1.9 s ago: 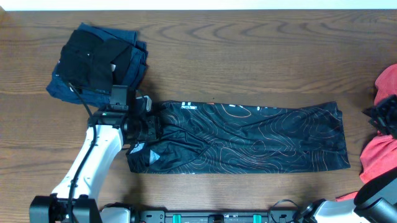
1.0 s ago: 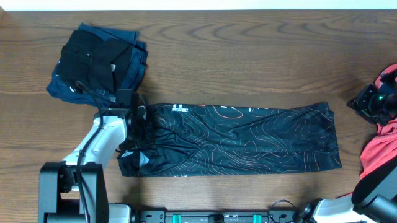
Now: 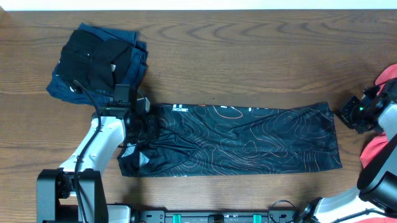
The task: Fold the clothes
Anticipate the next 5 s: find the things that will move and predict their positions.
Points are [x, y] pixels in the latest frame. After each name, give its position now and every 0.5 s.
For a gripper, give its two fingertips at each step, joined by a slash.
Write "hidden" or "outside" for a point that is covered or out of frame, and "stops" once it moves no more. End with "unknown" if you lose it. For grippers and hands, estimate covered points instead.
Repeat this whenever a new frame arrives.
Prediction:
dark patterned cycling jersey: [231, 141] [231, 140] [230, 139] [230, 139] [230, 139] [231, 139] [231, 139] [231, 139] [233, 138] [235, 135] [238, 130]
robot's left gripper: [148, 135]/[159, 133] [148, 120]/[162, 118] [149, 119]/[163, 117] [150, 119]/[163, 116] [150, 119]/[163, 116] [150, 118]/[164, 116] [152, 126]/[168, 123] [145, 114]/[167, 112] [157, 132]/[162, 131] [156, 128]/[165, 127] [159, 138]/[164, 137]
robot's right gripper: [334, 111]/[337, 115] [325, 113]/[329, 117] [336, 118]/[336, 118] [331, 118]/[336, 124] [326, 127]/[326, 127] [340, 125]/[341, 126] [345, 120]/[354, 130] [341, 132]/[350, 139] [334, 134]/[334, 134] [327, 109]/[327, 109] [357, 91]/[361, 97]

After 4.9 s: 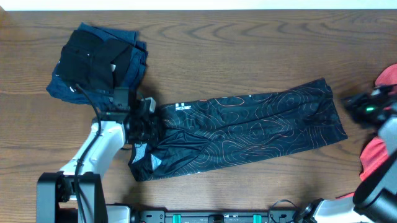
dark patterned cycling jersey: [238, 131] [238, 126] [220, 122] [222, 123] [228, 123] [235, 124] [232, 124] [230, 124] stops
robot's left gripper: [158, 134]/[165, 133] [160, 127]/[162, 127] [140, 118]/[151, 114] [151, 120]/[164, 113] [150, 108]/[165, 104] [149, 110]/[165, 105] [150, 112]/[165, 107] stops
robot's right gripper: [343, 98]/[346, 102] [351, 103]/[360, 111] [327, 113]/[338, 120] [312, 114]/[320, 119] [315, 120]/[315, 120] [342, 109]/[342, 109] [304, 109]/[304, 109] [280, 119]/[290, 119] [316, 106]/[316, 106] [285, 108]/[285, 108] [285, 94]/[285, 94]

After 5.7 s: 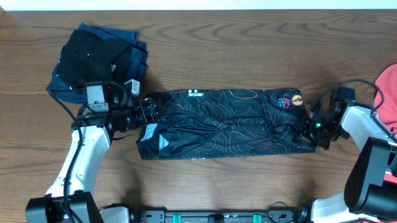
dark patterned cycling jersey: [226, 124] [225, 124] [226, 124] [225, 124] [225, 124] [225, 124] [232, 123] [240, 121] [247, 120] [235, 120] [228, 121]
robot's left gripper: [150, 113]/[165, 108] [150, 113]/[165, 108] [149, 113]/[165, 108] [149, 113]/[165, 108] [149, 118]/[165, 113] [156, 123]/[172, 120] [157, 121]/[173, 120] [155, 118]/[172, 118] stops
robot's right gripper: [293, 141]/[293, 141] [279, 138]/[279, 138] [294, 121]/[294, 121] [277, 141]/[277, 141] [279, 108]/[284, 110] [310, 110]/[321, 116] [293, 115]/[299, 118] [297, 118]/[297, 118] [317, 108]/[317, 108] [286, 111]/[286, 111] [260, 107]/[272, 108]

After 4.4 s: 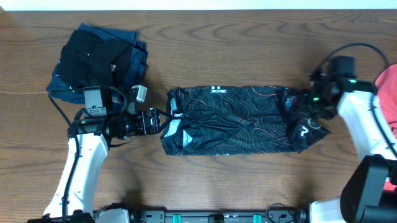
dark patterned cycling jersey: [239, 120] [228, 121] [227, 121] [224, 119] [222, 117] [220, 117] [218, 117] [222, 117] [226, 118] [234, 117] [236, 118]
robot's left gripper: [154, 118]/[172, 118] [154, 117]/[171, 117] [154, 117]/[172, 117] [154, 117]/[171, 117] [153, 116]/[171, 117] [153, 116]/[171, 116] [153, 115]/[171, 116] [153, 115]/[171, 116] [163, 129]/[181, 129] [156, 130]/[178, 132] [161, 118]/[182, 119]
robot's right gripper: [294, 110]/[294, 110] [261, 109]/[271, 110] [282, 98]/[282, 98] [242, 89]/[242, 89] [258, 117]/[271, 120] [254, 139]/[266, 137] [250, 139]/[250, 139] [239, 131]/[246, 129] [243, 107]/[243, 107] [258, 108]/[263, 110] [256, 116]/[256, 116]

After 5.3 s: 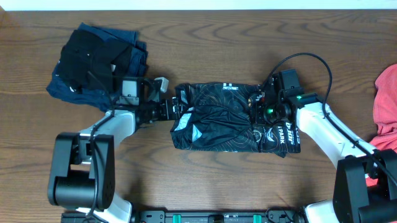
dark patterned cycling jersey: [236, 118] [237, 118] [235, 122] [208, 129] [200, 129] [205, 130] [206, 130] [206, 129] [211, 125] stops
robot's left gripper: [170, 109]/[189, 108] [187, 118]/[204, 113] [204, 125]/[204, 125] [159, 132]/[160, 132] [199, 121]/[200, 121] [220, 135]/[236, 139] [198, 104]/[220, 107] [173, 111]/[196, 113] [177, 126]/[198, 128] [179, 129]/[199, 131] [179, 129]/[199, 132]
robot's right gripper: [250, 118]/[250, 118] [250, 119]/[250, 119] [250, 118]/[250, 118] [273, 105]/[273, 105] [274, 104]/[274, 104] [274, 105]/[275, 105] [239, 107]/[249, 104] [226, 119]/[226, 119] [236, 103]/[245, 102] [223, 120]/[230, 118] [231, 133]/[231, 133]

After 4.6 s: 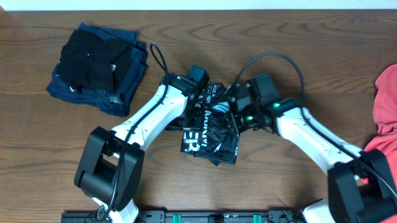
dark patterned cycling jersey: [212, 125] [212, 125] [212, 125] [216, 126] [218, 127] [218, 127] [219, 127] [219, 127] [220, 127] [220, 127] [223, 128]
robot's left gripper: [179, 129]/[199, 131] [179, 129]/[199, 132] [166, 127]/[185, 125] [172, 123]/[191, 123] [172, 122]/[192, 122] stops
robot's right gripper: [219, 125]/[225, 123] [235, 131]/[235, 131] [223, 122]/[229, 120] [237, 132]/[238, 132] [238, 115]/[245, 113] [221, 119]/[235, 117] [226, 109]/[227, 109] [250, 91]/[254, 92] [236, 113]/[245, 114] [237, 139]/[237, 139] [254, 146]/[257, 145]

